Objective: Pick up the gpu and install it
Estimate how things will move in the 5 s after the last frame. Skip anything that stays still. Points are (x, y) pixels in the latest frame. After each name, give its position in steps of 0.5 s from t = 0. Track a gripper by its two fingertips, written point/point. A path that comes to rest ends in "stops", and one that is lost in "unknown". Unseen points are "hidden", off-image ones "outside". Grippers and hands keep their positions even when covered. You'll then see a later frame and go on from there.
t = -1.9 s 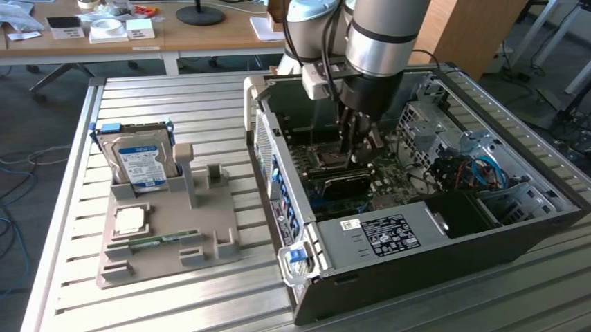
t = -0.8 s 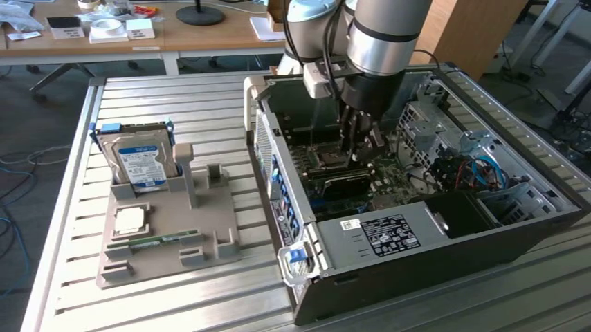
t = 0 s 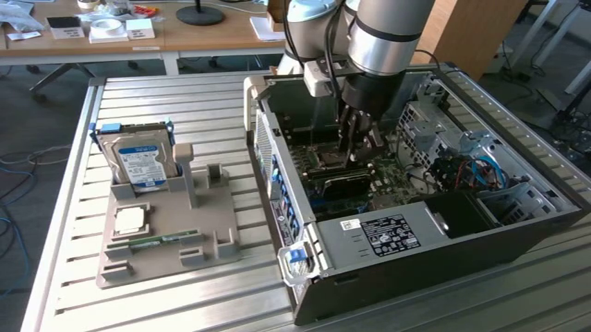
gripper: (343, 151)/(350, 165) (343, 151)/(350, 165) (343, 152)/(350, 165) (345, 156)/(348, 161) (347, 158)/(347, 159) (347, 158)/(347, 159) (345, 156)/(345, 156) (342, 157)/(342, 157) (342, 158)/(342, 158) (341, 161)/(341, 162) (341, 163)/(341, 164)

